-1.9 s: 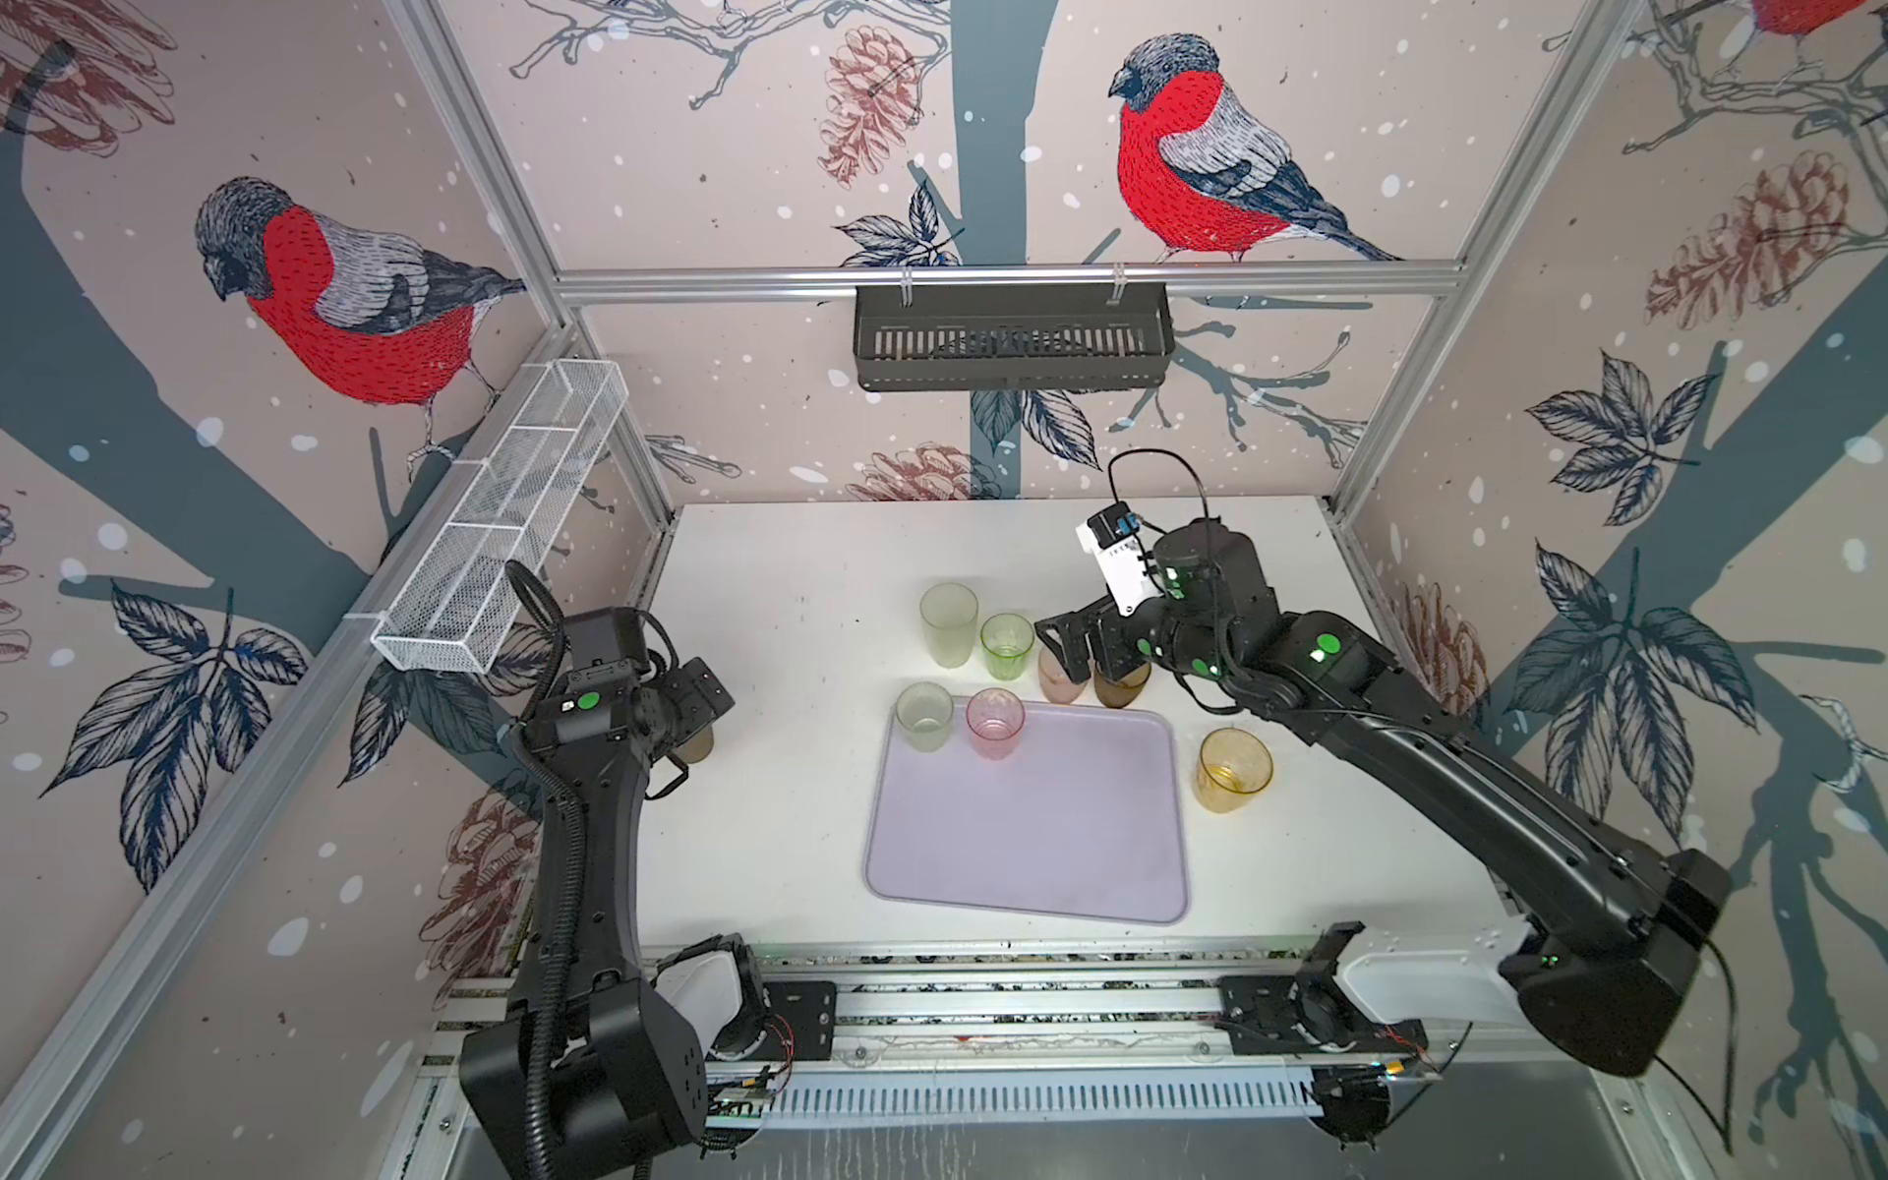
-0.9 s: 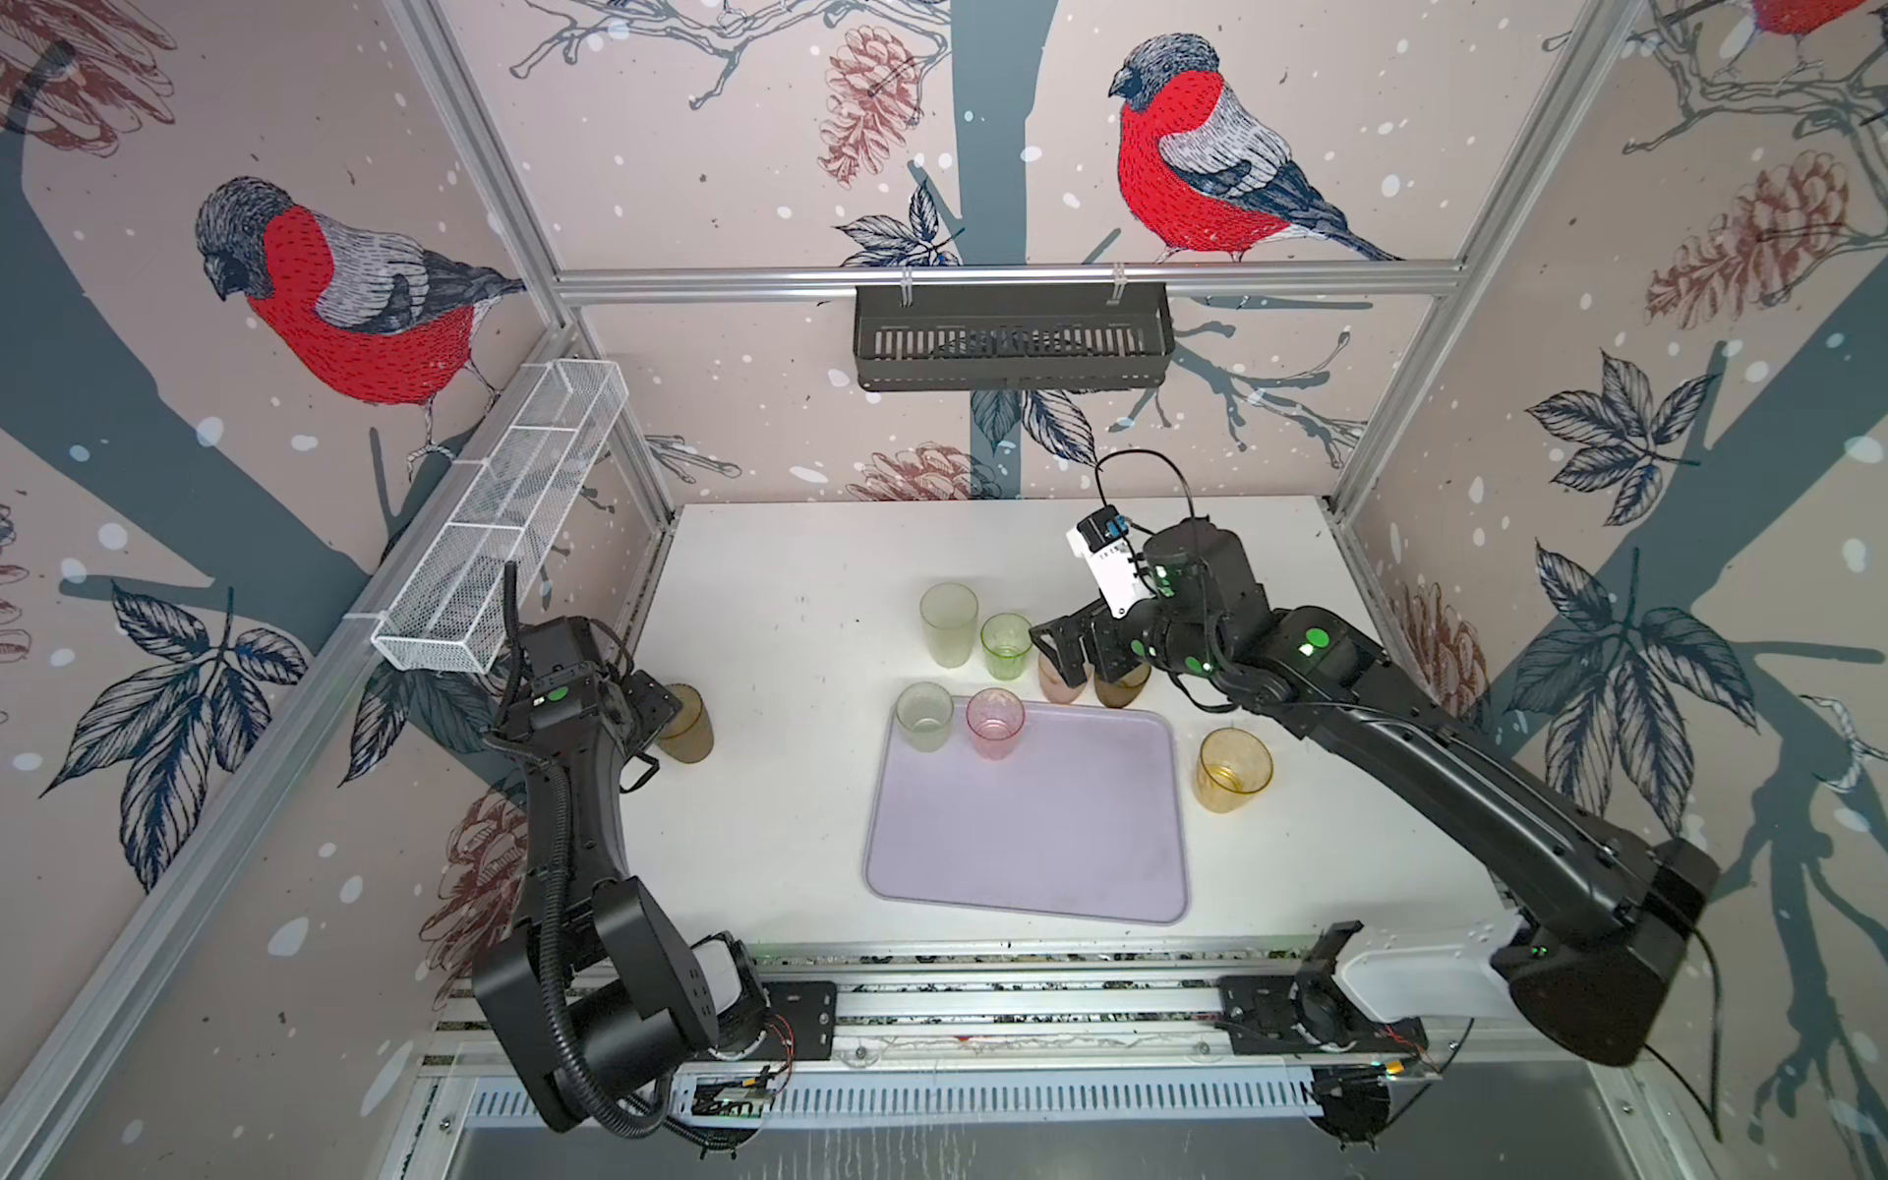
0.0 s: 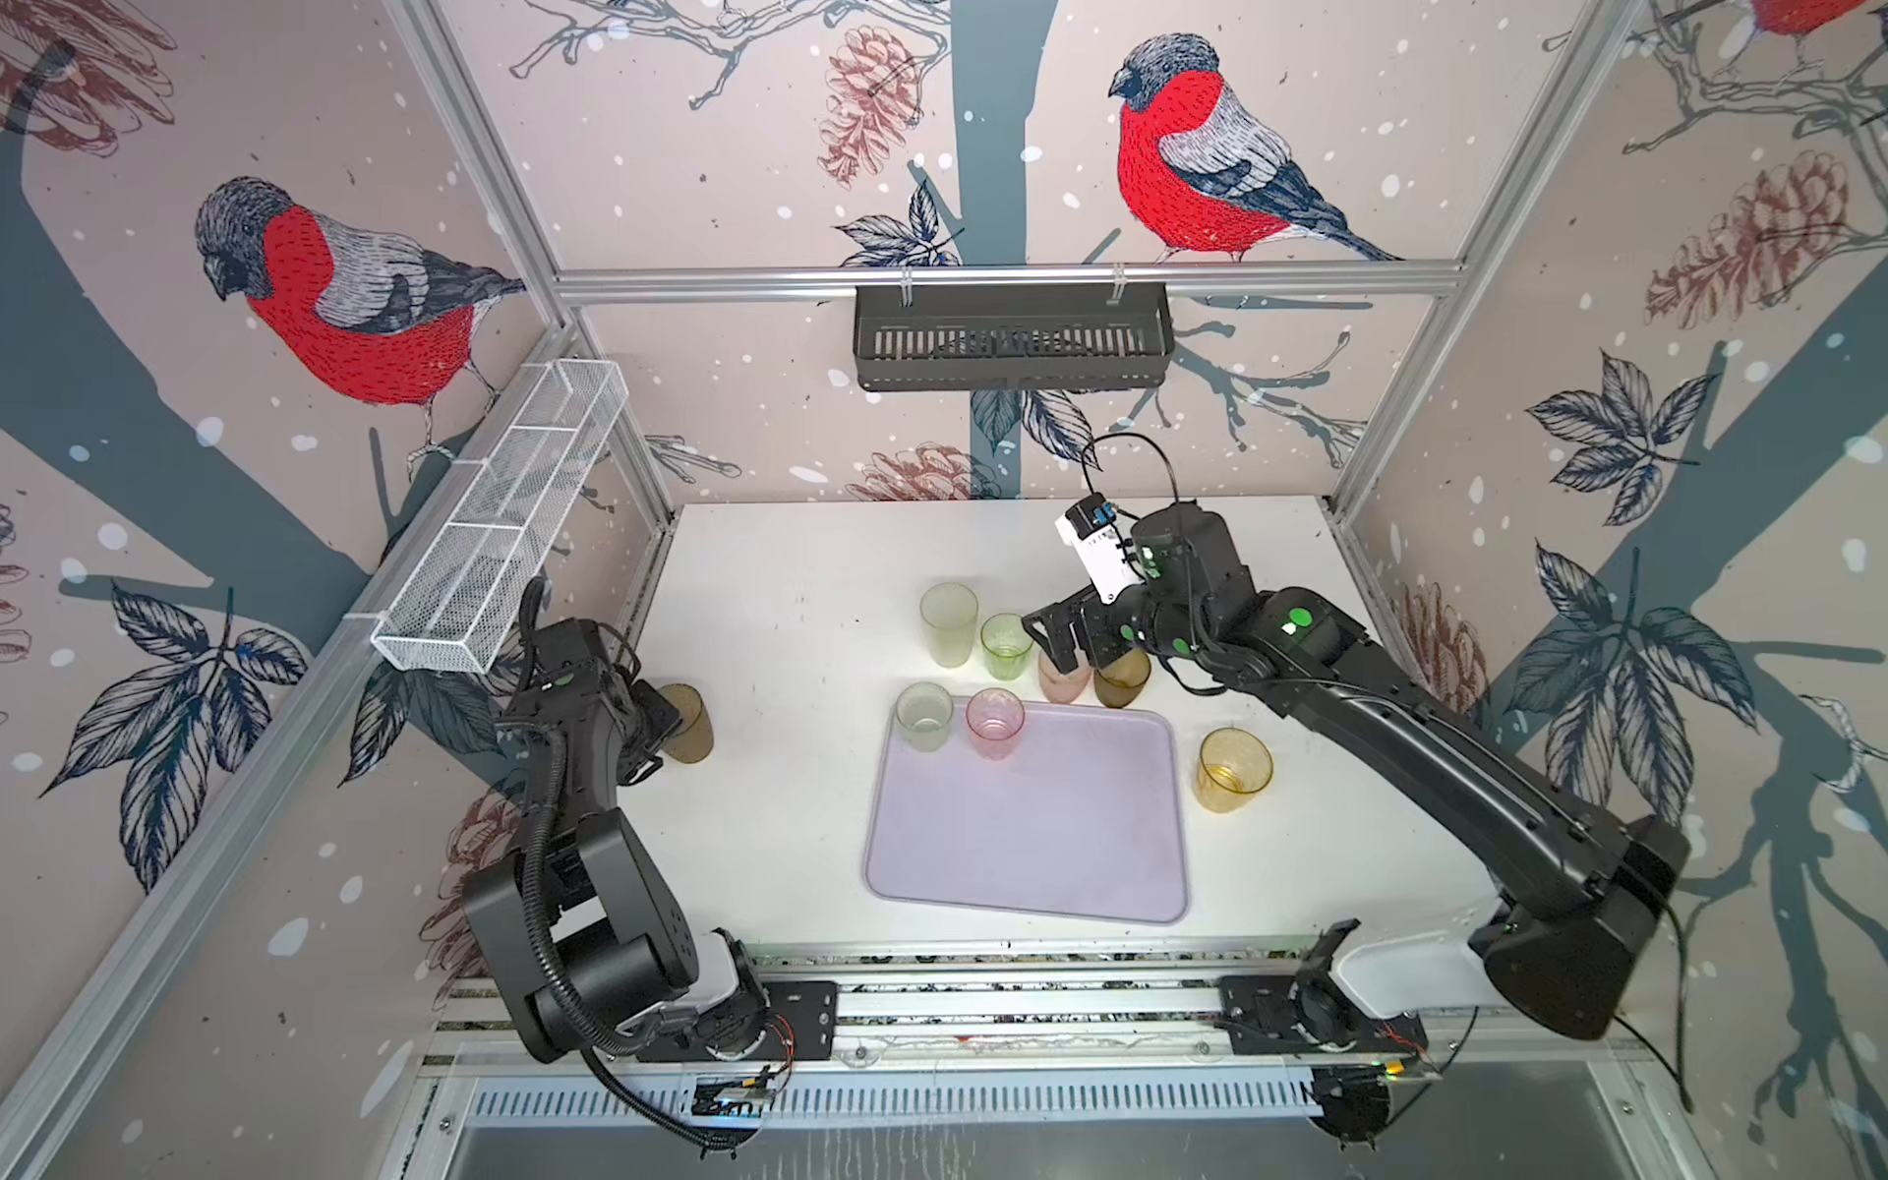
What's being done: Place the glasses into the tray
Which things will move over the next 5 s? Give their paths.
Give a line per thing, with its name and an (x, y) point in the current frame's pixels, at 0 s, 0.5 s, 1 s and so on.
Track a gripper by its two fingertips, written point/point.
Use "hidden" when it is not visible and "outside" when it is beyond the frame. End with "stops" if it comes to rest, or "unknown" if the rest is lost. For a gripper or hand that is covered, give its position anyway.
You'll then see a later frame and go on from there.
robot's left gripper: (637, 758)/(668, 726) (641, 751)/(663, 729) (647, 747)/(662, 733) (649, 737)/(657, 729) (652, 735)/(657, 731) (656, 734)/(658, 732) (658, 734)/(659, 733) (661, 746)/(671, 737) (664, 744)/(669, 739) (663, 741)/(666, 739) (687, 721)/(690, 719)

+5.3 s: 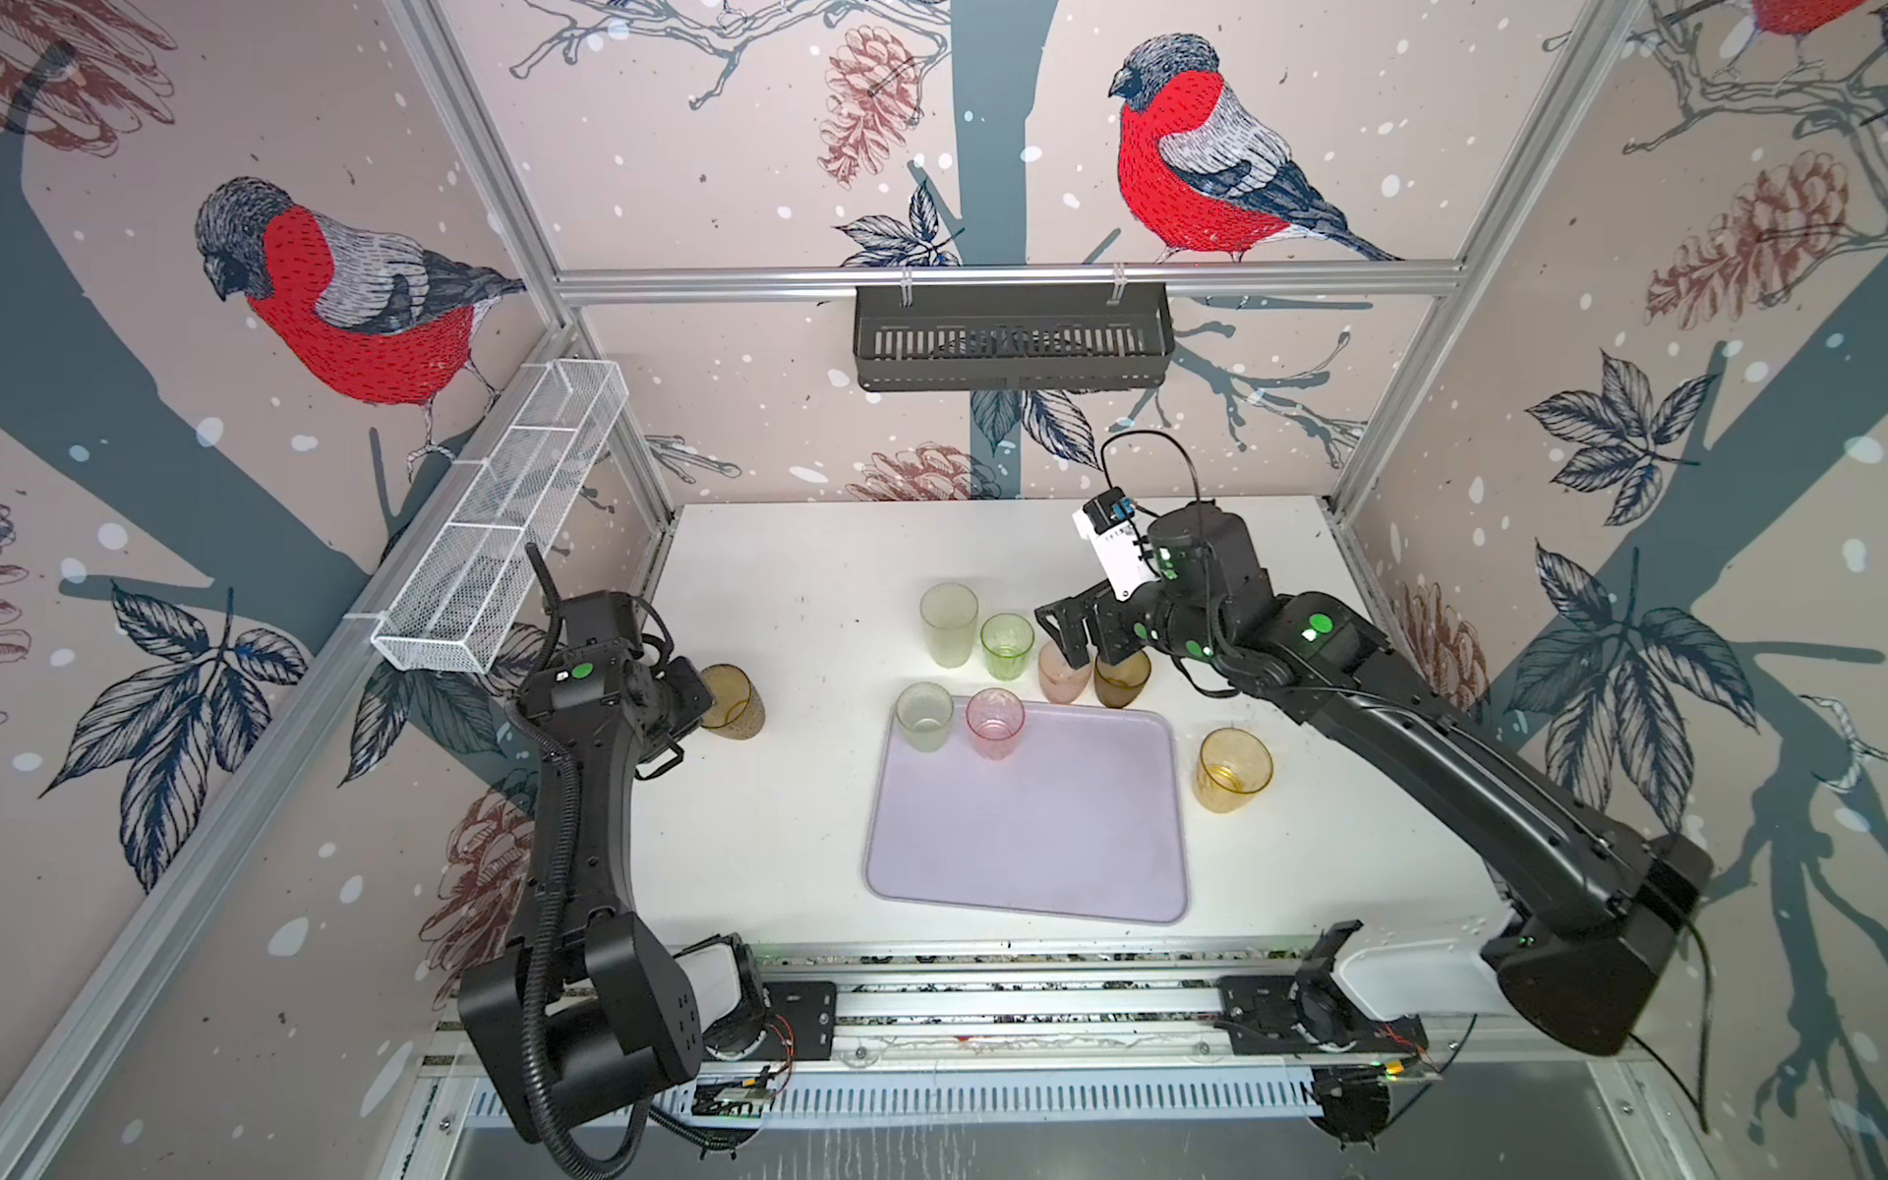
brown glass: (729, 702) (761, 705) (791, 718) (835, 728) (873, 747) (899, 763) (906, 775) (908, 786) (909, 799) stops
robot's left gripper: (693, 715)/(696, 712) (724, 718)/(727, 716) (753, 722)/(756, 720) (800, 727)/(803, 726) (837, 739)/(841, 738) (865, 756)/(868, 755) (872, 771)/(875, 770) (874, 780)/(877, 780) stops

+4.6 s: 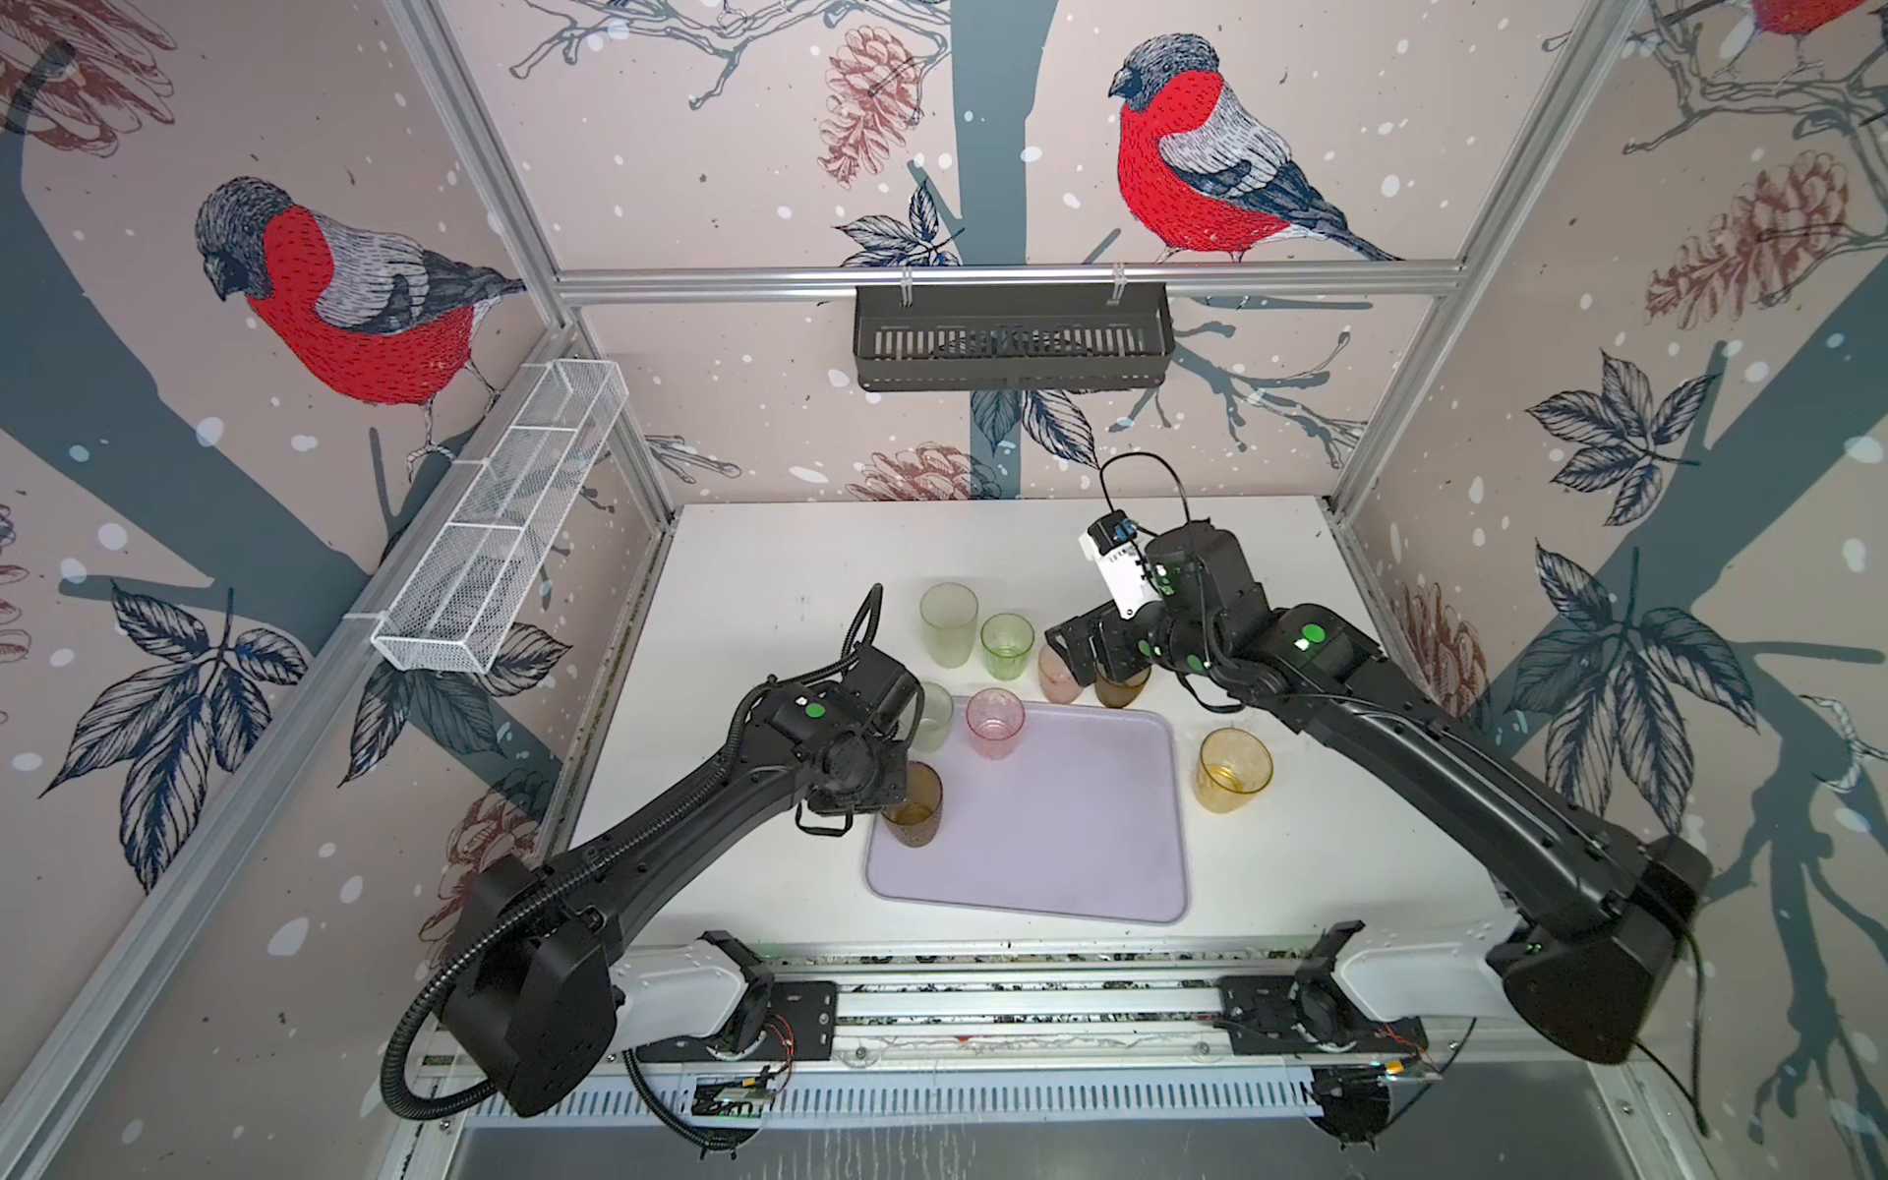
robot's left gripper: (878, 795)/(881, 795) (876, 794)/(879, 794) (872, 793)/(883, 792) (865, 782)/(896, 779) (860, 772)/(898, 767) (865, 747)/(906, 738) (871, 731)/(922, 722) (880, 719)/(938, 715) (894, 716)/(956, 718) (900, 698)/(972, 702) (915, 678)/(988, 681)
robot's right gripper: (1048, 633)/(1113, 600) (1047, 632)/(1113, 599) (1047, 629)/(1112, 596) (1049, 628)/(1115, 595) (1057, 632)/(1124, 599) (1065, 641)/(1131, 610) (1076, 648)/(1146, 626) (1104, 653)/(1180, 646) (1137, 667)/(1215, 679) (1189, 660)/(1265, 682) (1225, 700)/(1301, 727)

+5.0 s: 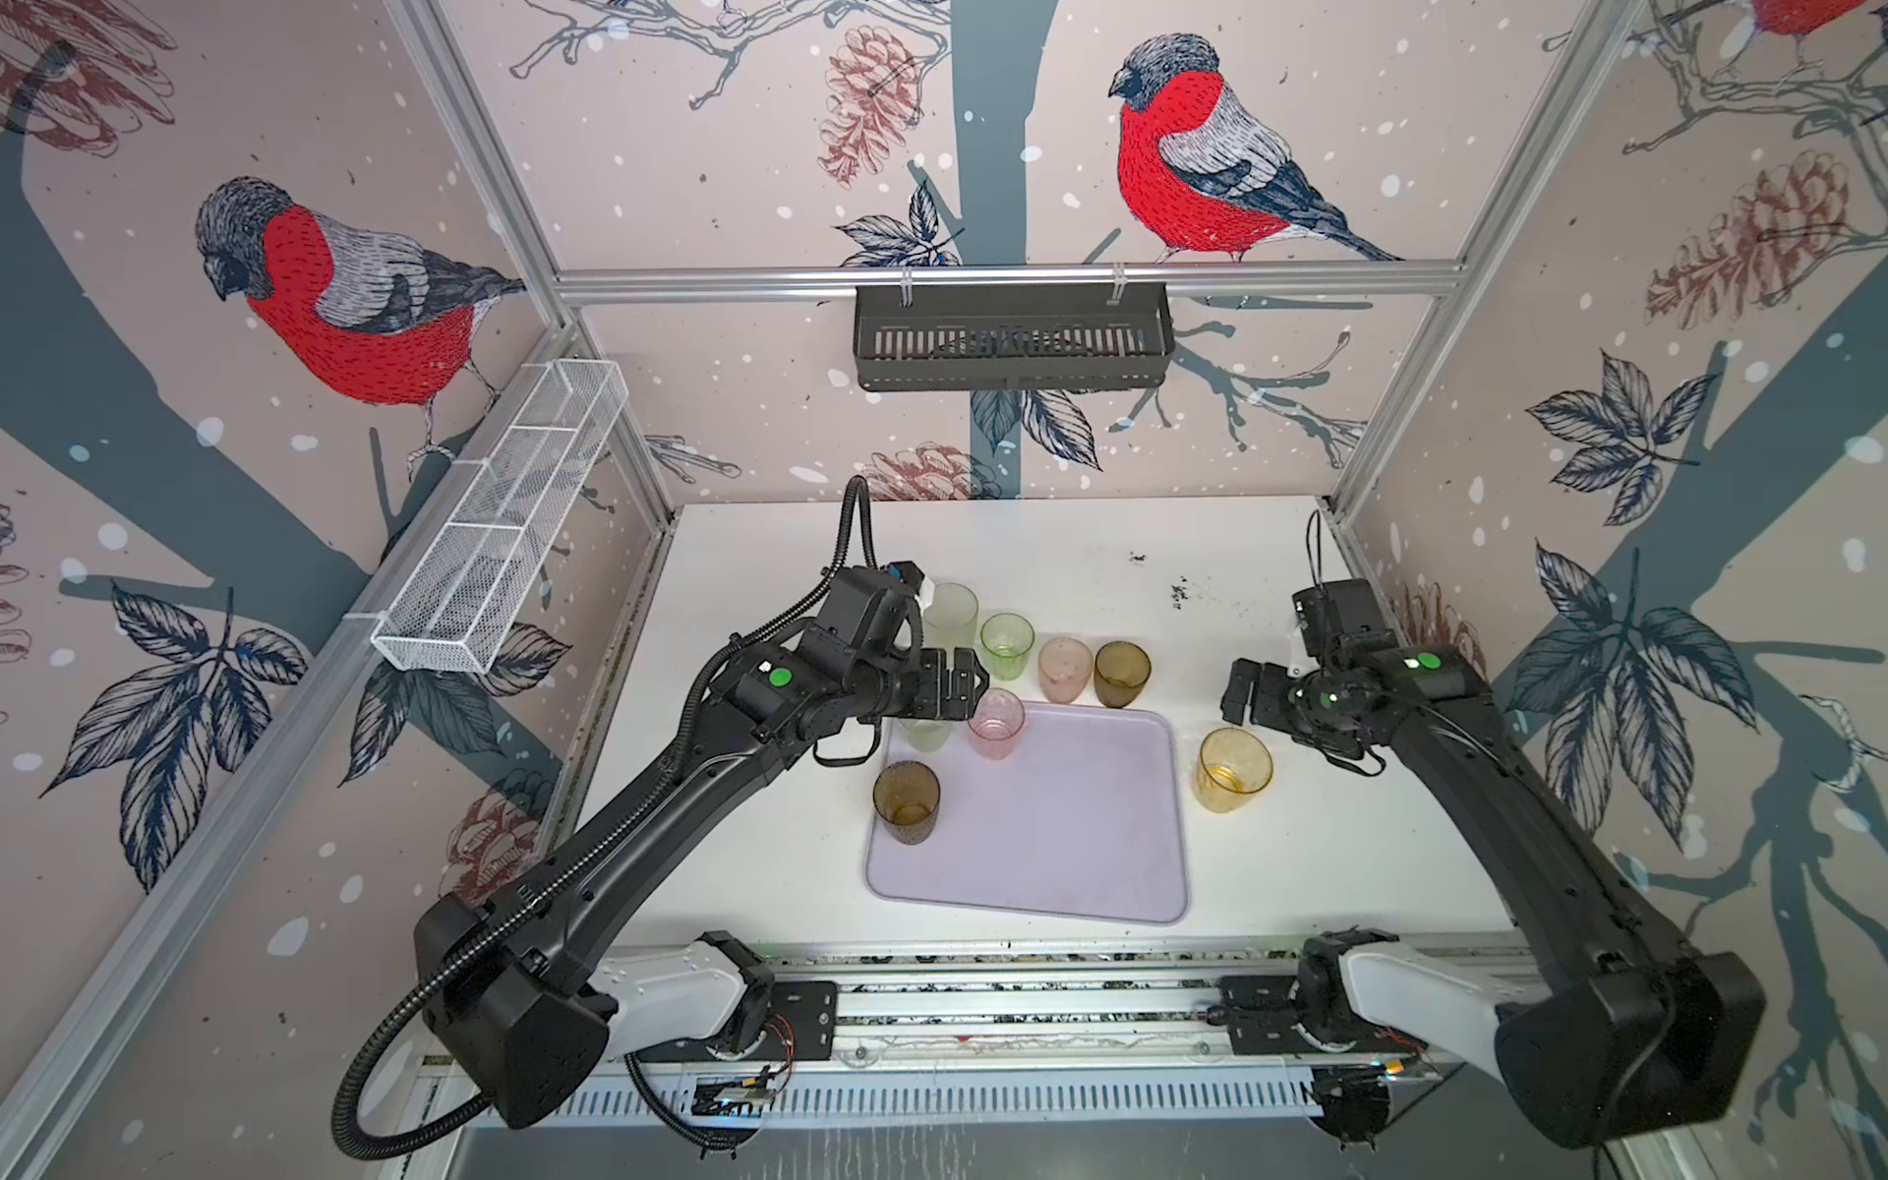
yellow glass: (1230, 770) (1230, 770) (1230, 770) (1230, 770) (1230, 770) (1230, 770) (1229, 767) (1227, 764) (1227, 761) (1235, 747) (1214, 727)
robot's left gripper: (914, 680)/(987, 682) (948, 667)/(1016, 675) (977, 664)/(1039, 680) (975, 676)/(1037, 694) (972, 676)/(1034, 695) stops
robot's right gripper: (1224, 698)/(1299, 724) (1240, 718)/(1315, 751) (1237, 731)/(1306, 763) (1242, 743)/(1294, 768) (1250, 748)/(1280, 763) (1255, 755)/(1273, 764) (1257, 761)/(1267, 766) (1260, 763)/(1264, 765) (1260, 763)/(1263, 765) (1268, 751)/(1270, 752) (1246, 731)/(1249, 732)

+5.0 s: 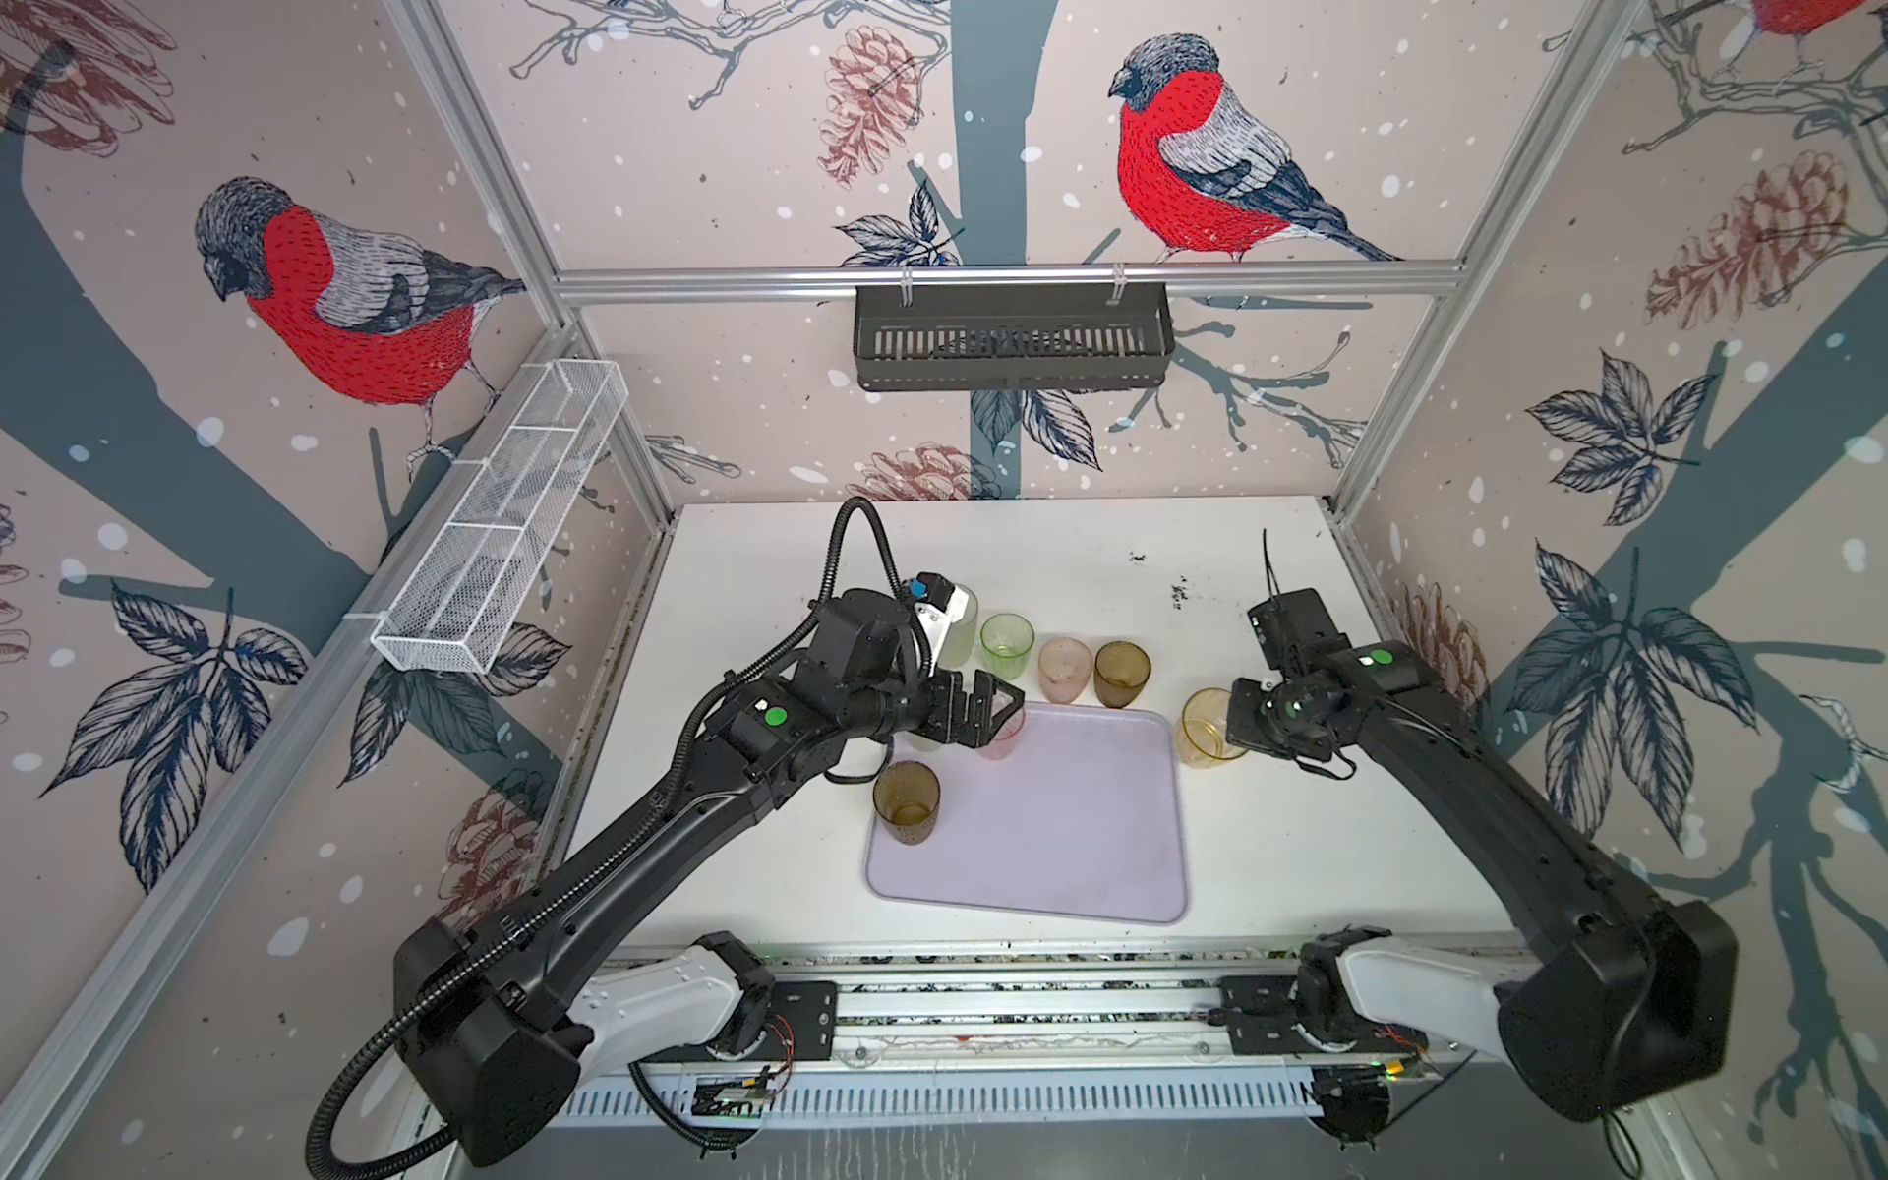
yellow glass: (1212, 726) (1177, 714) (1138, 707) (1104, 710) (1084, 716) (1074, 721) stops
robot's left gripper: (959, 681)/(1022, 699) (948, 680)/(1013, 695) (925, 671)/(992, 679) stops
robot's right gripper: (1244, 729)/(1246, 730) (1206, 716)/(1208, 717) (1165, 702)/(1167, 702) (1131, 707)/(1133, 707) (1110, 707)/(1113, 706) (1100, 706)/(1102, 706) stops

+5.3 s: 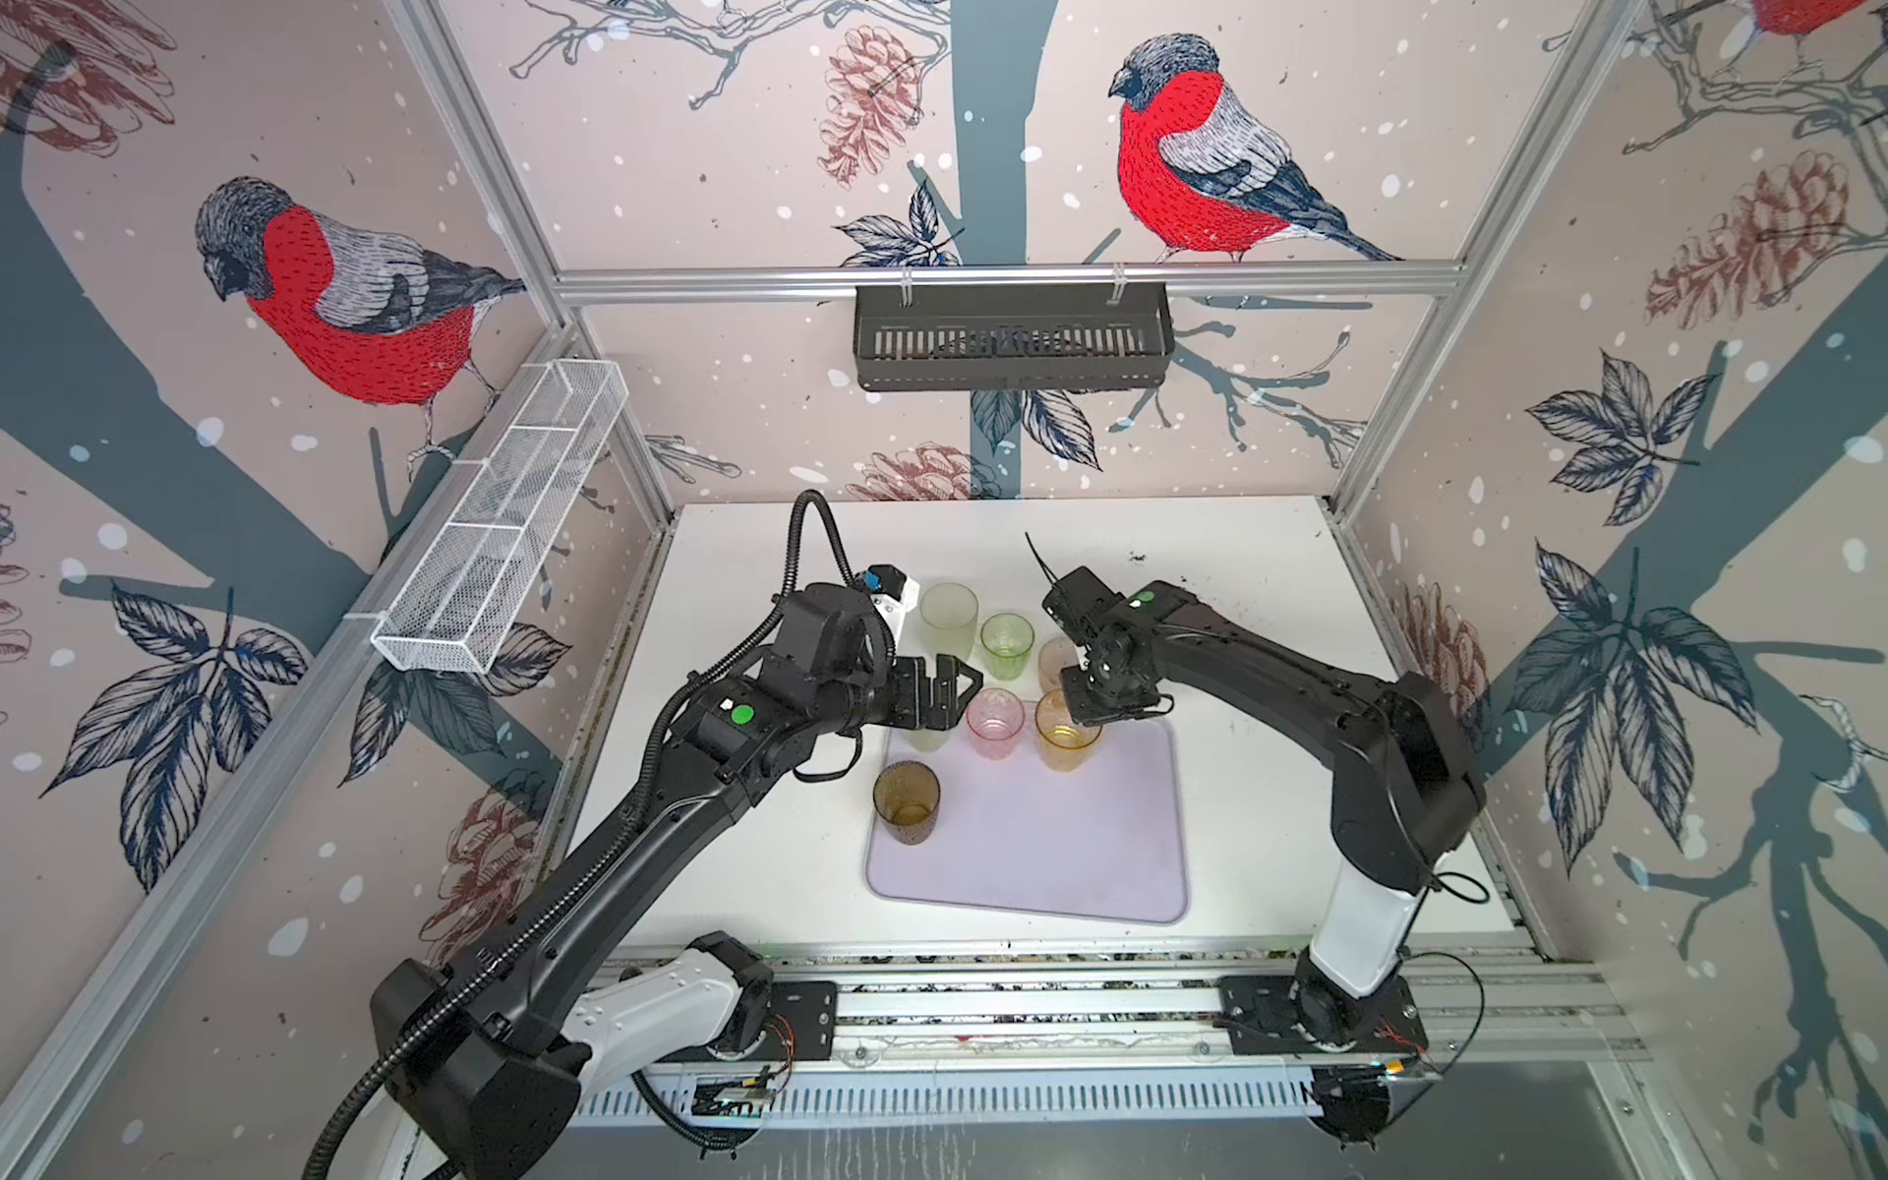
robot's left gripper: (913, 673)/(980, 680) (912, 674)/(980, 681) (902, 661)/(974, 666) (892, 632)/(964, 632) (878, 606)/(946, 601) (881, 595)/(944, 590) (888, 605)/(944, 601) (898, 601)/(941, 598) (906, 602)/(938, 602) stops
robot's right gripper: (1085, 711)/(1100, 708) (1080, 692)/(1107, 687) (1078, 666)/(1113, 661) (1072, 653)/(1121, 644) (1073, 642)/(1126, 629) (1067, 631)/(1129, 605) (1062, 621)/(1121, 587) (1057, 634)/(1112, 598) (1061, 628)/(1117, 594) (1068, 622)/(1124, 589) (1077, 613)/(1134, 582)

